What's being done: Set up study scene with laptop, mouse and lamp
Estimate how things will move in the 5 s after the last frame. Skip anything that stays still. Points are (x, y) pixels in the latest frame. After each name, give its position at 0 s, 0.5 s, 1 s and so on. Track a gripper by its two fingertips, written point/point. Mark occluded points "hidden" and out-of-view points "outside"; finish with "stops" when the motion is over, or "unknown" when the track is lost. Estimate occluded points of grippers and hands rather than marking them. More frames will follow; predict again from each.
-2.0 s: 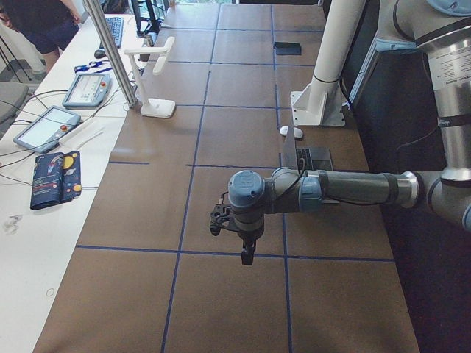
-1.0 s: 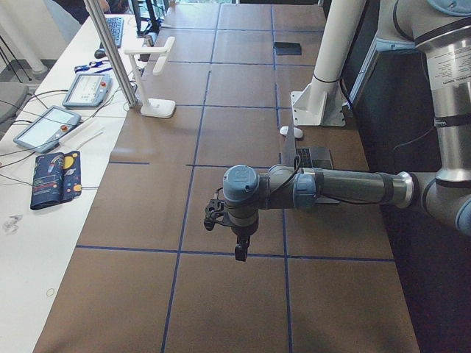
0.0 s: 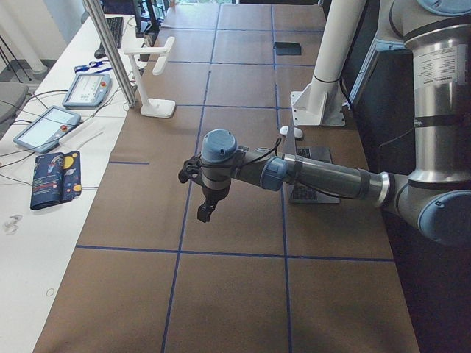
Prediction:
grey laptop: (308, 170) (308, 170) (308, 170) (308, 170) (308, 170) (308, 170) (307, 170) (302, 172) (298, 173) (274, 158) (249, 144)
robot's left gripper: (207, 219)/(222, 198) (215, 177)/(234, 163) (243, 138)/(264, 130) (266, 138)/(288, 134) (278, 142)/(300, 138) (284, 146)/(305, 141) (289, 147)/(297, 145) (288, 144)/(289, 144) (273, 143)/(274, 143) (254, 130)/(255, 130) (232, 110)/(234, 110)

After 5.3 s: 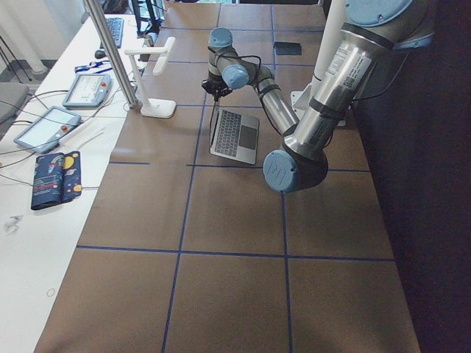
grey laptop: (233, 134) (216, 125) (199, 115) stops
robot's left gripper: (214, 99)/(216, 100) (197, 91)/(198, 92) (184, 87)/(185, 87) (180, 85)/(187, 87) (182, 85)/(199, 89) (199, 98)/(219, 100) (217, 135)/(235, 129) (232, 167)/(243, 155) (235, 187)/(245, 173) (233, 202)/(243, 188) (233, 203)/(243, 188)
robot's right gripper: outside outside outside outside outside outside (250, 1)/outside (250, 11)/(249, 7) (258, 30)/(258, 24) (271, 39)/(271, 34) (278, 45)/(277, 39)

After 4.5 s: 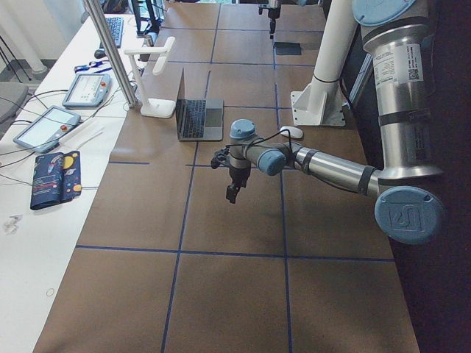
black mouse pad: (288, 49) (288, 49) (288, 49) (282, 51) (274, 54) (266, 57) (247, 66) (227, 75) (208, 83) stops
robot's left gripper: (233, 202)/(243, 188) (233, 203)/(243, 188) (234, 201)/(244, 186) (234, 202)/(244, 186) (234, 202)/(244, 186) (234, 202)/(243, 186) (234, 200)/(243, 185) (234, 199)/(243, 184) (234, 199)/(243, 183) (233, 198)/(243, 183) (232, 189)/(239, 173)
robot's right gripper: (271, 39)/(271, 34) (278, 45)/(277, 39) (279, 45)/(279, 42) (279, 44)/(279, 44) (272, 45)/(272, 45) (257, 50)/(257, 50) (236, 62)/(236, 62) (210, 74)/(210, 73) (200, 76)/(200, 75) (198, 77)/(198, 76) (196, 78)/(200, 73)

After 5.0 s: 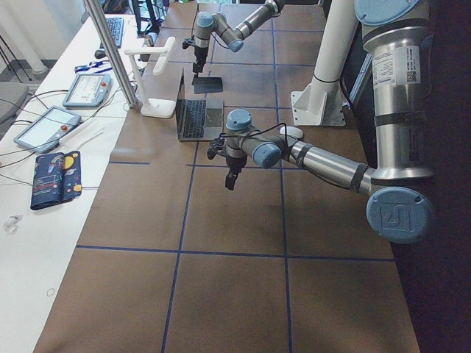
white computer mouse: (291, 132) (291, 132) (291, 132) (291, 132) (291, 132) (291, 132) (290, 132) (284, 126) (274, 116) (260, 103) (244, 93)
robot's left gripper: (232, 189)/(239, 173) (235, 163)/(241, 147) (254, 145)/(259, 131) (276, 139)/(280, 125) (291, 138)/(295, 125) (292, 138)/(297, 126) (291, 138)/(294, 129) (288, 135)/(291, 127) (278, 127)/(280, 118) (261, 109)/(264, 101) (244, 98)/(246, 90)
robot's right gripper: (196, 78)/(200, 73) (198, 66)/(201, 58) (209, 38)/(209, 30) (233, 12)/(229, 4) (246, 1)/outside (246, 0)/outside (246, 0)/outside (246, 0)/outside (247, 0)/outside (251, 2)/outside (251, 2)/outside

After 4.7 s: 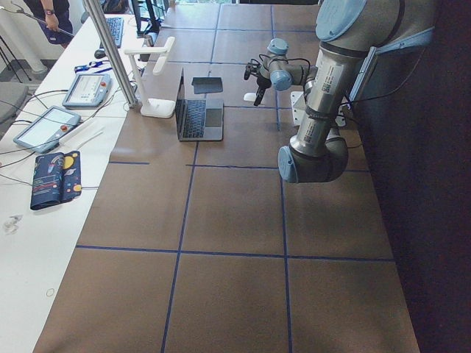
white computer mouse: (254, 98) (239, 90) (225, 83) (215, 78) stops
robot's left gripper: (256, 106)/(258, 97) (238, 93)/(240, 86) (222, 86)/(223, 79) (216, 84)/(217, 77) (216, 82)/(216, 75) (216, 81)/(217, 71) (217, 75)/(218, 64) (219, 74)/(221, 63) (227, 83)/(230, 72) (231, 101)/(239, 89) (218, 132)/(230, 118)

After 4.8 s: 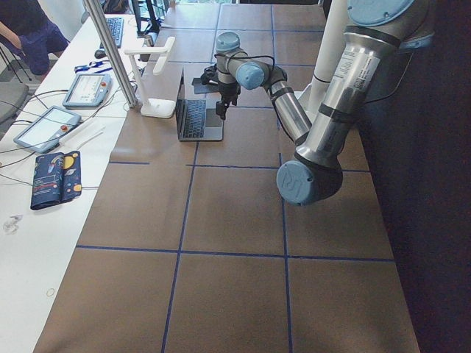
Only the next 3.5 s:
robot's left gripper: (223, 119)/(234, 106) (216, 162)/(228, 146) (226, 213)/(237, 192) (235, 251)/(244, 226) (239, 263)/(246, 237) (239, 265)/(246, 239) (243, 267)/(245, 240) (246, 268)/(247, 241)

